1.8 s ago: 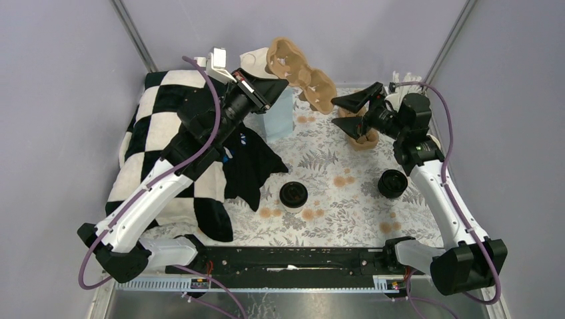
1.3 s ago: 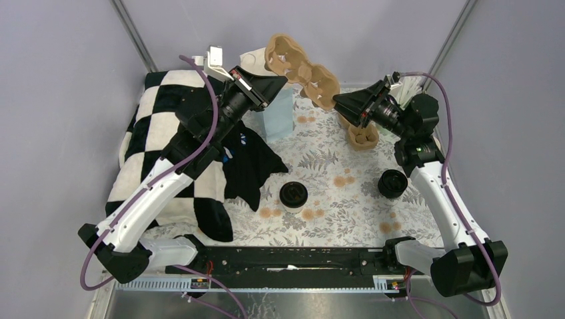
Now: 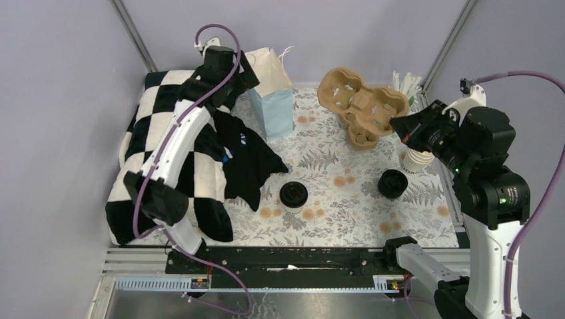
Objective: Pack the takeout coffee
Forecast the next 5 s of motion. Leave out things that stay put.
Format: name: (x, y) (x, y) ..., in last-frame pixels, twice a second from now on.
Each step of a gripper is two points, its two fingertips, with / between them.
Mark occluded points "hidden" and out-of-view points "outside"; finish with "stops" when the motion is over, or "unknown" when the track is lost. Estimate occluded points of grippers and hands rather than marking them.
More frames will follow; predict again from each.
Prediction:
brown pulp cup carrier: (362, 100) (355, 112) (355, 113) (356, 112) (358, 107) (359, 104) (361, 102) (360, 101) (357, 102) (351, 127) (340, 131)
light blue paper bag: (270, 95) (270, 95) (275, 97) (288, 120) (305, 139) (317, 140) (328, 141) (311, 129) (308, 128) (310, 130) (310, 132)
white coffee cup with black lid: (293, 197) (293, 197) (293, 197) (294, 198) (298, 204) (299, 198) (300, 198) (309, 239) (321, 242) (330, 241) (333, 240)
robot's left gripper: (231, 92)/(255, 79) (236, 71)/(248, 66) (257, 71)/(257, 71) (274, 76)/(274, 76) (307, 95)/(307, 95) (321, 70)/(321, 70) (329, 83)/(329, 83) (316, 80)/(316, 80) (316, 90)/(316, 90) (314, 100)/(314, 100) (296, 108)/(306, 95)
robot's right gripper: (392, 119)/(392, 119) (385, 126)/(385, 126) (386, 126)/(386, 126) (386, 126)/(386, 126) (390, 120)/(390, 120) (389, 119)/(389, 119) (394, 115)/(394, 115) (393, 110)/(393, 110) (387, 108)/(387, 108) (378, 128)/(378, 128) (360, 130)/(360, 130)

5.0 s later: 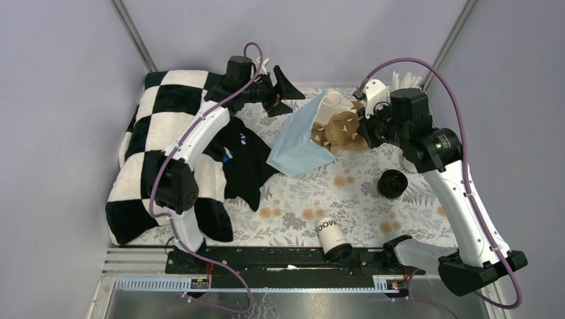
brown pulp cup carrier: (339, 131) (316, 129) (316, 124) (316, 125) (322, 129) (323, 134) (317, 139) (314, 146) (316, 150) stops
light blue paper bag: (310, 132) (301, 134) (300, 131) (300, 132) (308, 136) (312, 140) (311, 143) (312, 144) stops
white coffee cup with black lid: (333, 240) (331, 240) (326, 241) (319, 243) (315, 243) (315, 243) (319, 243) stops
robot's left gripper: (294, 109)/(305, 96) (283, 140)/(298, 129) (287, 148)/(301, 135) (290, 141)/(297, 135) (296, 139)/(296, 139) (301, 146)/(301, 146) (291, 149)/(291, 149) (289, 147)/(289, 147) (290, 148)/(290, 148) (292, 150)/(292, 150) (295, 150)/(295, 150)
robot's right gripper: (359, 130)/(359, 130) (335, 128)/(335, 128) (331, 123)/(331, 123) (332, 123)/(332, 123) (342, 121)/(342, 121) (345, 126)/(345, 126) (336, 135)/(336, 135) (334, 138)/(349, 130) (337, 143)/(353, 133) (336, 149)/(343, 141) (331, 146)/(339, 134)

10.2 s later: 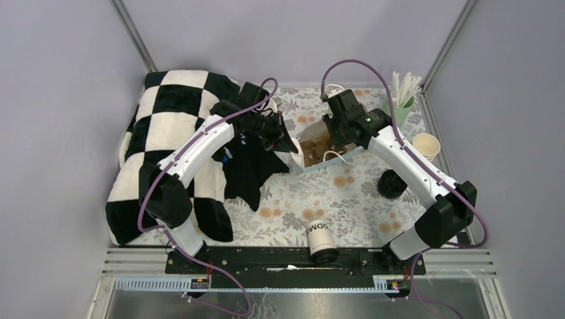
light blue paper bag: (325, 145) (326, 143) (326, 142) (333, 144) (330, 141) (317, 132) stops
white coffee cup with black lid: (321, 242) (321, 242) (321, 242) (321, 242) (321, 242) (321, 242) (321, 242) (321, 242) (321, 242) (322, 241) (316, 209)
robot's left gripper: (298, 151)/(298, 151) (299, 150)/(299, 150) (300, 149)/(300, 149) (300, 145)/(300, 145) (296, 134)/(296, 134) (287, 126)/(288, 124) (265, 135)/(282, 117) (250, 152)/(270, 137) (246, 161)/(265, 146) (246, 162)/(265, 148) (250, 157)/(269, 144)
robot's right gripper: (336, 141)/(341, 138) (344, 139)/(344, 139) (337, 132)/(346, 128) (324, 132)/(348, 123) (316, 134)/(340, 124) (337, 130)/(366, 121) (317, 203)/(340, 193) (308, 222)/(333, 222) (307, 226)/(331, 226) (310, 228)/(328, 228) (300, 199)/(318, 199)

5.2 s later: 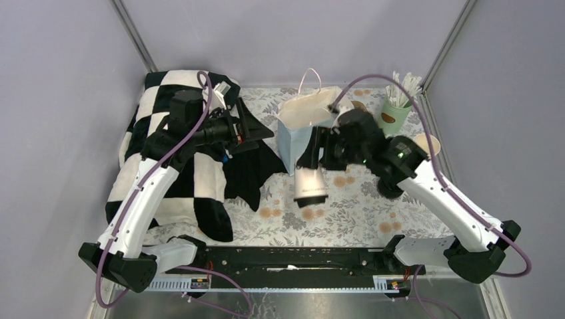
white coffee cup with black lid: (310, 182) (294, 156) (291, 151) (288, 146) (286, 143) (271, 132) (261, 124) (260, 121) stops
robot's left gripper: (259, 143)/(273, 132) (265, 138)/(277, 130) (283, 143)/(293, 133) (287, 142)/(294, 130) (287, 147)/(292, 129) (272, 141)/(265, 119) (262, 129)/(252, 109) stops
robot's right gripper: (298, 163)/(316, 164) (283, 135)/(295, 137) (278, 124)/(288, 130) (279, 122)/(289, 128) (294, 102)/(312, 111) (279, 128)/(300, 115) (265, 127)/(289, 113) (257, 132)/(283, 119) (254, 131)/(280, 119) (257, 133)/(285, 122) (254, 128)/(280, 118)

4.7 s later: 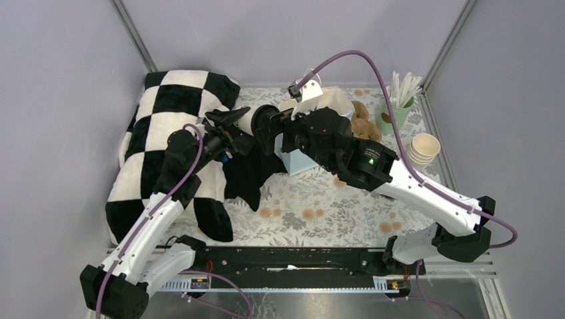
light blue paper bag: (314, 130) (314, 130) (314, 130) (314, 130) (314, 130) (314, 130) (314, 130) (314, 130) (314, 130) (319, 130) (321, 155)
white coffee cup with black lid: (259, 121) (256, 119) (254, 120) (254, 118) (300, 107) (355, 94) (380, 98) (374, 110) (363, 119) (364, 126) (361, 150)
robot's left gripper: (260, 127)/(249, 107) (259, 126)/(247, 106) (258, 127)/(246, 107) (258, 126)/(245, 106) (260, 148)/(252, 119) (273, 119)/(289, 100) (282, 130)/(298, 121) (283, 131)/(293, 127) (283, 123)/(285, 122) (294, 127)/(294, 127) (287, 159)/(287, 159)
robot's right gripper: (256, 130)/(282, 120) (253, 127)/(279, 117) (251, 126)/(277, 117) (253, 124)/(276, 116) (278, 111)/(303, 101) (355, 96)/(386, 86) (380, 106)/(412, 94) (365, 124)/(391, 105) (363, 130)/(387, 109) (362, 137)/(384, 116) (360, 161)/(374, 136)

